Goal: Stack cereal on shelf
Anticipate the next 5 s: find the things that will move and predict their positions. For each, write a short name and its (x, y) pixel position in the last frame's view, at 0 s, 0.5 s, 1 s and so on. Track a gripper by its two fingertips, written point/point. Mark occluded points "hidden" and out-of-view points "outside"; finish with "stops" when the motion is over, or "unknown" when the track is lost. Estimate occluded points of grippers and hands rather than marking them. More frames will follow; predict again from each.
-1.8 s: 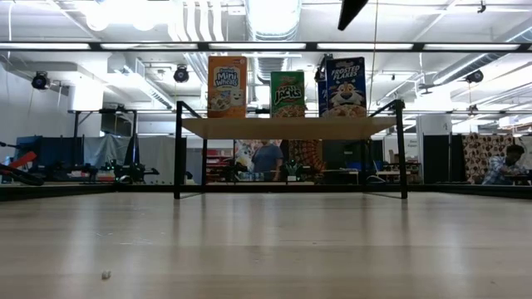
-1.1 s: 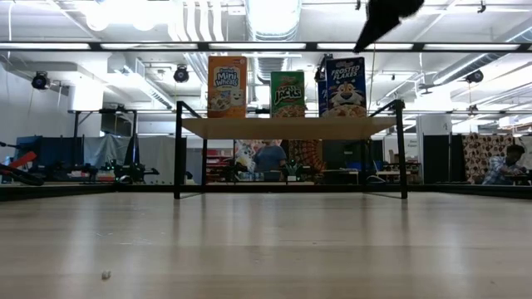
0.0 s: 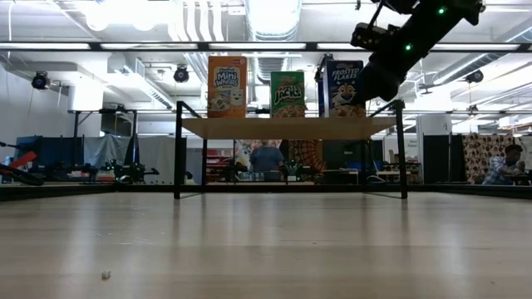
blue Frosted Flakes box: (344, 91) (343, 91) (343, 93) (342, 94) (341, 95) (341, 95) (340, 95) (340, 95) (338, 95) stops
robot's right gripper: (352, 103)/(352, 103) (344, 102)/(344, 102) (342, 103)/(342, 103) (342, 115)/(342, 114) (345, 113)/(345, 113) (341, 113)/(341, 113) (354, 103)/(354, 102) (365, 95)/(365, 95) (359, 97)/(359, 97) (355, 93)/(355, 93) (346, 97)/(346, 97)

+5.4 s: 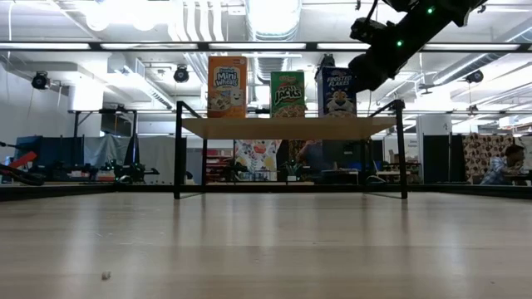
robot's right gripper: (348, 92)/(348, 92) (333, 92)/(333, 92) (322, 95)/(322, 95) (323, 94)/(323, 94) (311, 72)/(312, 72) (315, 69)/(315, 69) (319, 71)/(320, 71) (310, 67)/(311, 67) (310, 51)/(311, 51) (309, 59)/(309, 59) (310, 68)/(310, 68)

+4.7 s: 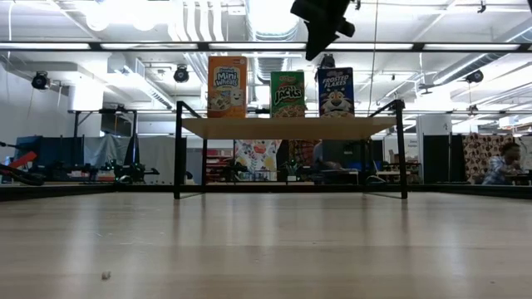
robot's left gripper: outside outside outside outside outside outside (156, 15)/(158, 1) (143, 16)/(149, 5) outside outside outside
robot's right gripper: (308, 60)/(308, 60) (312, 71)/(312, 71) (315, 73)/(315, 73) (316, 73)/(316, 73) (307, 37)/(307, 37) (310, 18)/(310, 19) (315, 25)/(315, 25) (313, 10)/(312, 10) (318, 26)/(318, 26) (340, 28)/(340, 28) (339, 27)/(339, 27)

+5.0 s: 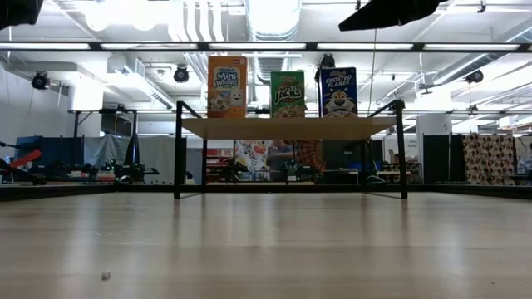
blue Frosted Flakes box: hidden hidden (2, 125) (155, 15) (246, 3) (275, 2) (299, 39) (306, 51) (307, 53) (304, 60) (298, 71)
robot's left gripper: outside outside outside outside outside outside (277, 9)/(284, 6) (285, 27)/(291, 23) (288, 31)/(294, 27) (279, 45)/(284, 43) (279, 47)/(284, 44)
robot's right gripper: (339, 27)/(339, 27) (340, 27)/(340, 27) (342, 31)/(342, 31) (350, 33)/(350, 33) (367, 3)/(367, 3) outside outside stops

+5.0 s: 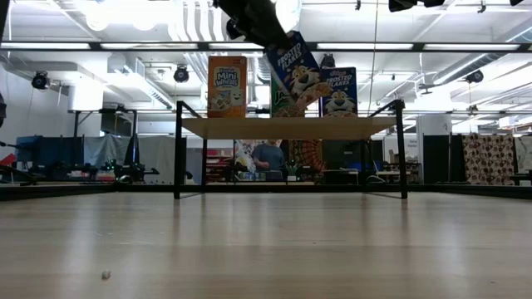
blue Frosted Flakes box: (298, 71) (302, 73) (308, 80) (315, 86) stops
robot's left gripper: (279, 47)/(284, 44) (287, 55)/(292, 52) (288, 51)/(296, 48) (290, 46)/(298, 42) (289, 47)/(299, 43) (282, 16)/(291, 7) (270, 3)/outside outside (215, 8)/outside stops
robot's right gripper: outside outside outside outside outside outside (363, 0)/(363, 1) (341, 23)/(341, 23) (320, 31)/(320, 31) (316, 46)/(315, 48) (318, 53)/(312, 58)

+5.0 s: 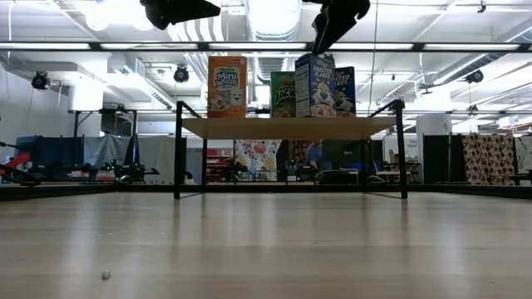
blue Frosted Flakes box: (315, 86) (315, 86) (315, 86) (319, 86) (322, 85) (329, 81) (342, 76) (345, 79) (345, 85) stops
robot's right gripper: (318, 53)/(312, 58) (320, 63)/(312, 67) (321, 70)/(313, 74) (321, 69)/(316, 74) (327, 62)/(324, 68) (336, 56)/(333, 62) (346, 43)/(343, 50) (350, 59)/(347, 63) (349, 61)/(345, 66) (348, 57)/(344, 63) (333, 34)/(332, 39)

